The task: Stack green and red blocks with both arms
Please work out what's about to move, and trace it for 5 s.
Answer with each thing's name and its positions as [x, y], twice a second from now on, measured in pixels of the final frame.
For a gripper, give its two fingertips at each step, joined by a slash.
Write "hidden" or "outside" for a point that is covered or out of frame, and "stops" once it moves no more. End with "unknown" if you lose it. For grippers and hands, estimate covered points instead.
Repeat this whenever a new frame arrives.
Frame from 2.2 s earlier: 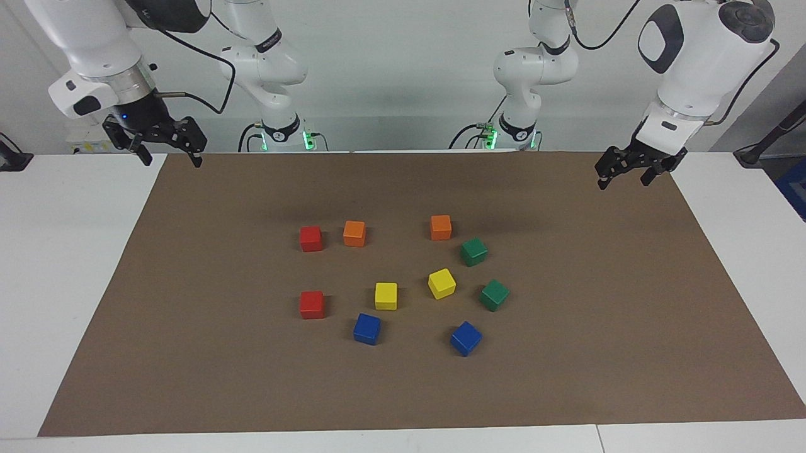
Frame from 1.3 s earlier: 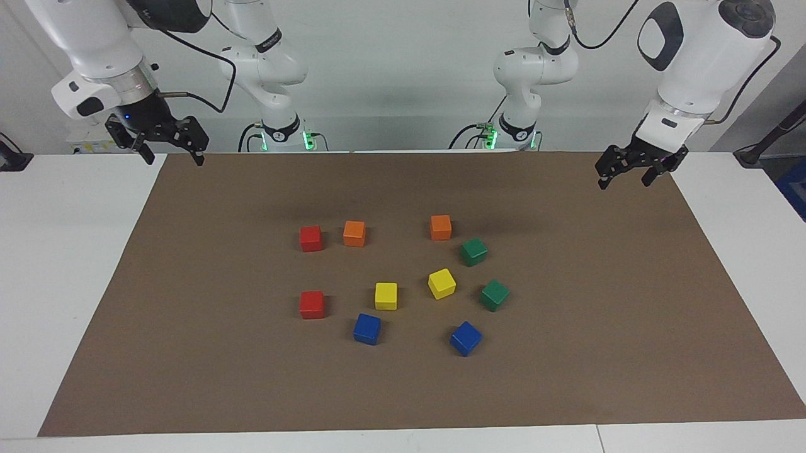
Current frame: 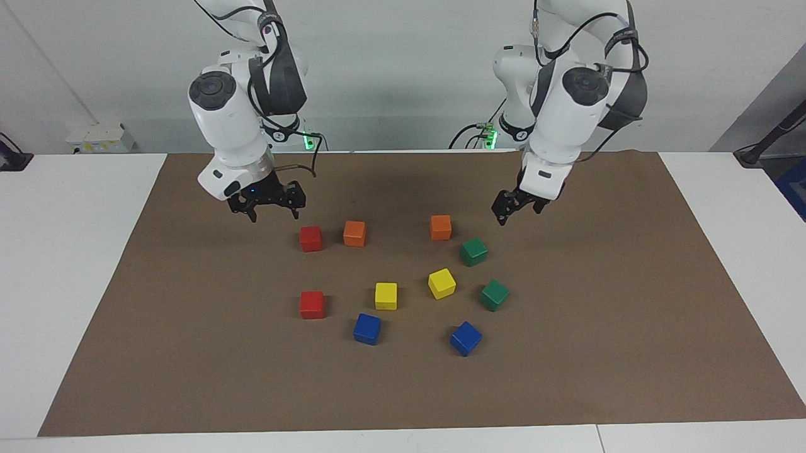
red block: [311, 239] [311, 239] [311, 239] [311, 239] [311, 239] [312, 239] [312, 239] [311, 239] [287, 245] [242, 258] [229, 267]
green block: [474, 252] [474, 252] [474, 252] [474, 252] [474, 252] [474, 252] [489, 242] [547, 235] [596, 241] [598, 256] [593, 258]
robot's left gripper: [503, 223]/[536, 212] [478, 252]/[509, 241] [464, 260]/[493, 248] [464, 260]/[493, 248] [464, 263]/[491, 250] [461, 262]/[488, 250] [470, 256]/[486, 249] [550, 236]/[569, 232] [590, 248]/[609, 247] [586, 263]/[605, 262] [580, 265]/[599, 264]
robot's right gripper: [256, 219]/[295, 216] [281, 230]/[317, 227] [287, 233]/[322, 229] [288, 233]/[322, 230] [295, 235]/[328, 232] [302, 234]/[334, 233] [300, 233]/[333, 233] [298, 234]/[328, 234] [291, 240]/[310, 240] [223, 252]/[243, 250] [222, 264]/[243, 261]

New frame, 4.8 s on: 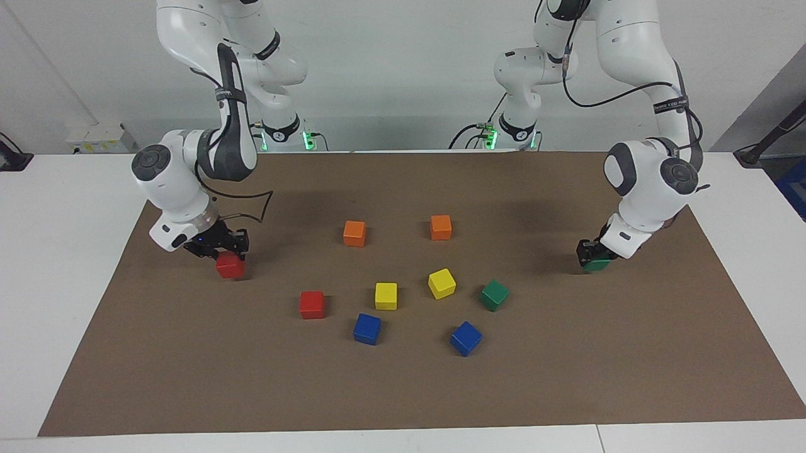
robot's left gripper: [584, 264]/[603, 263] [578, 265]/[596, 264] [577, 265]/[595, 263] [572, 264]/[602, 261] [577, 268]/[609, 263] [539, 277]/[567, 262] [501, 295]/[526, 275] [488, 302]/[513, 282] [481, 303]/[507, 285] stops
robot's right gripper: [221, 261]/[242, 258] [220, 267]/[240, 264] [215, 269]/[235, 266] [212, 270]/[233, 266] [206, 269]/[237, 265] [218, 268]/[255, 263] [232, 269]/[270, 261] [262, 285]/[300, 279] [287, 298]/[324, 294] [273, 299]/[308, 301] [281, 301]/[316, 303]

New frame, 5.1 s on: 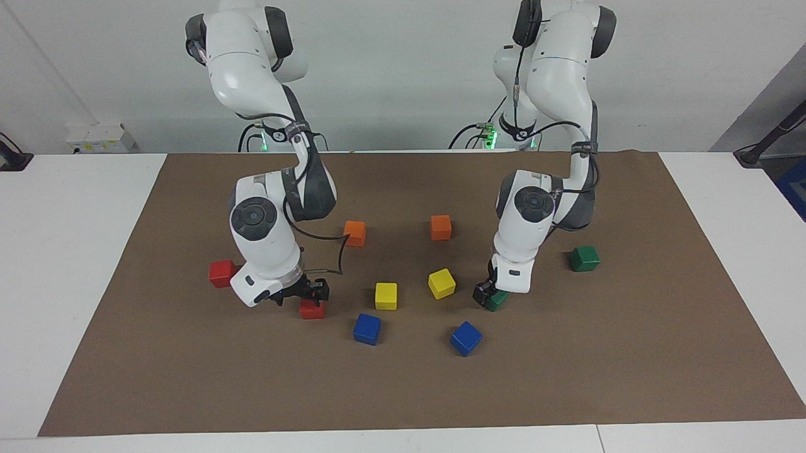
red block: [312, 305] [312, 305] [312, 305] [312, 305] [312, 305] [312, 305] [306, 307] [258, 300] [240, 272] [212, 260] [214, 260]
green block: [494, 296] [501, 286] [554, 257] [598, 242] [600, 246] [603, 244] [599, 247] [596, 247] stops
robot's left gripper: [483, 305]/[504, 288] [494, 295]/[509, 284] [549, 258]/[568, 251] [596, 243]/[616, 241] [589, 249]/[608, 247] [590, 247]/[608, 246] [587, 249]/[605, 248] [583, 250]/[601, 248] [582, 249]/[601, 248] [575, 247]/[607, 245] [590, 239]/[623, 236]
robot's right gripper: [282, 303]/[316, 304] [290, 302]/[324, 300] [292, 303]/[326, 300] [291, 303]/[325, 300] [292, 304]/[326, 301] [293, 305]/[326, 302] [296, 307]/[317, 305] [246, 300]/[270, 297] [229, 273]/[252, 268] [202, 260]/[225, 256] [206, 259]/[228, 255]

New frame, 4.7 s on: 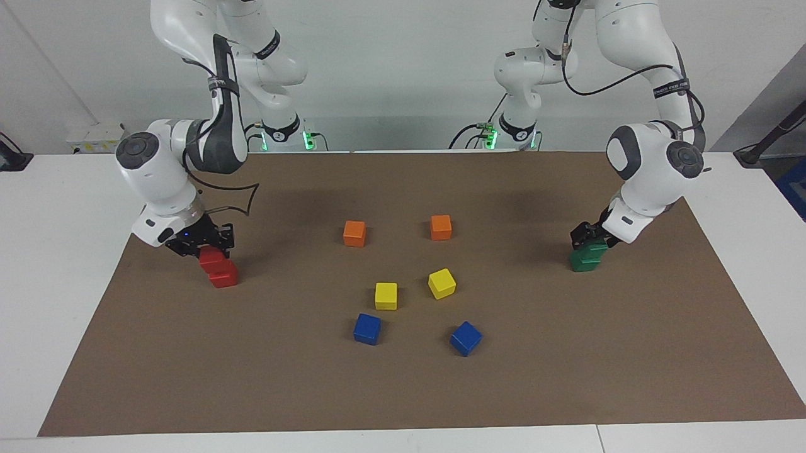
robot's left gripper: [577, 247]/[608, 245] [601, 223]/[635, 220] [618, 178]/[653, 175] [611, 170]/[649, 168] [608, 175]/[646, 174] [605, 173]/[643, 172] [603, 173]/[642, 173] [589, 173]/[629, 174] [592, 173]/[631, 174] [600, 172]/[639, 171] [602, 172]/[641, 171]
robot's right gripper: [204, 260]/[226, 256] [207, 260]/[228, 256] [206, 260]/[228, 256] [206, 262]/[228, 258] [206, 263]/[227, 259] [206, 263]/[227, 259] [204, 263]/[232, 259] [196, 263]/[233, 258] [178, 236]/[222, 229] [154, 183]/[204, 178] [149, 169]/[199, 164]

